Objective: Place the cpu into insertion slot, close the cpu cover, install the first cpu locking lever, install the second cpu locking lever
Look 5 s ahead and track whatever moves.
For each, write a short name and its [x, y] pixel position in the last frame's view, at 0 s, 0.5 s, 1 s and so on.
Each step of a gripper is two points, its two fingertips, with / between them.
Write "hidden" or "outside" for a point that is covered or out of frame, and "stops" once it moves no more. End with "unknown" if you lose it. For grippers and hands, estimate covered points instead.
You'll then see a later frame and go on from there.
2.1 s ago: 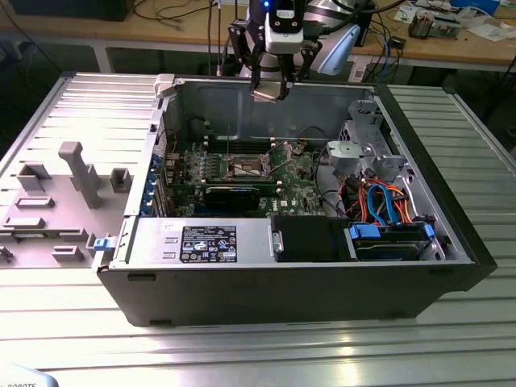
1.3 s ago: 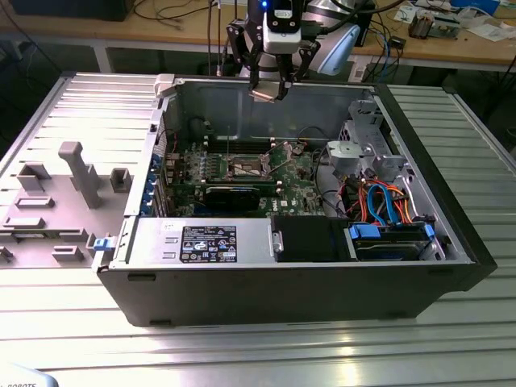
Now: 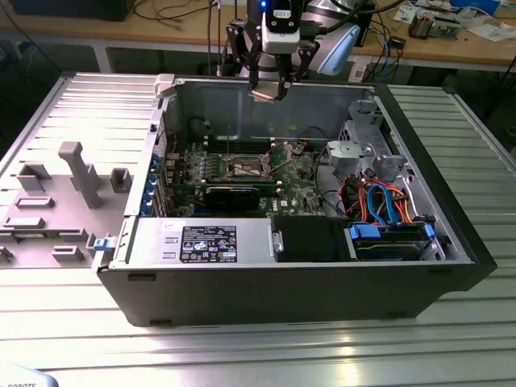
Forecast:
gripper: [279, 97]/[255, 89] [279, 98]/[256, 89] [278, 99]/[256, 89] [278, 100]/[257, 90] [278, 101]/[257, 91] [277, 103]/[258, 91] [277, 104]/[258, 92] [275, 106]/[258, 93] stops

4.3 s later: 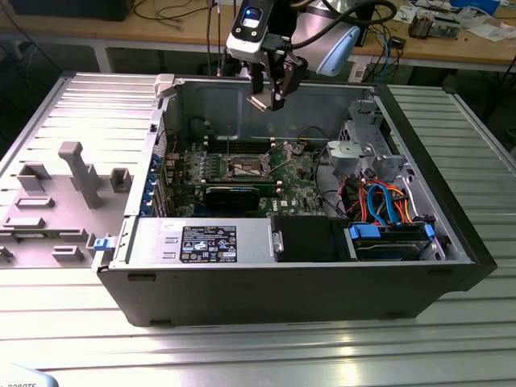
gripper: [275, 108]/[258, 95] [275, 108]/[258, 95] [274, 109]/[258, 96] [274, 110]/[259, 97] [272, 112]/[258, 98] [270, 114]/[258, 100] [267, 117]/[256, 101] stops

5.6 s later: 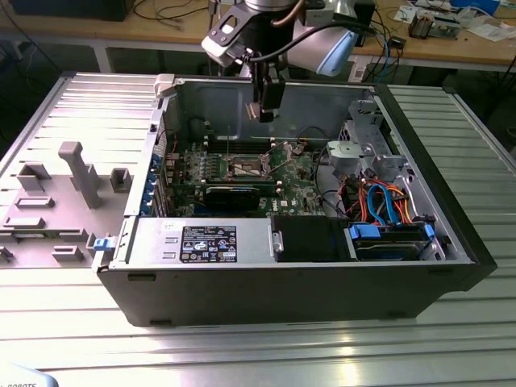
silver CPU chip: [262, 110] [262, 114] [262, 117] [262, 118] [262, 118] [262, 120] [261, 124] [260, 128] stops
gripper: [264, 121]/[259, 105] [264, 125]/[260, 109] [263, 126]/[260, 111] [263, 126]/[260, 111] [263, 127]/[260, 111] [262, 129]/[259, 114] [261, 134]/[258, 119] [260, 138]/[258, 122] stops

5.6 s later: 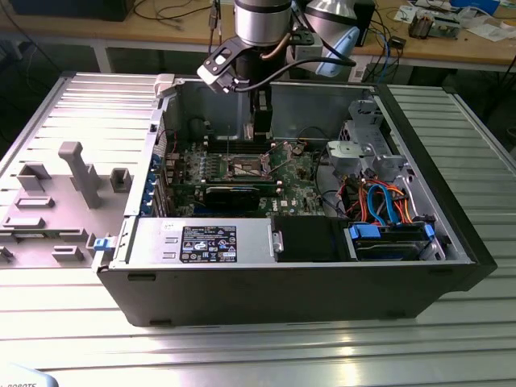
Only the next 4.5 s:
silver CPU chip: [258, 132] [258, 135] [257, 139] [256, 142] [256, 143] [256, 143] [256, 143] [255, 145] [255, 148] [255, 149]
gripper: [259, 141]/[257, 126] [258, 143]/[256, 127] [258, 149]/[256, 134] [256, 151]/[254, 136] [256, 152]/[254, 136] [256, 152]/[254, 136] [256, 152]/[254, 136] [255, 157]/[254, 141] stops

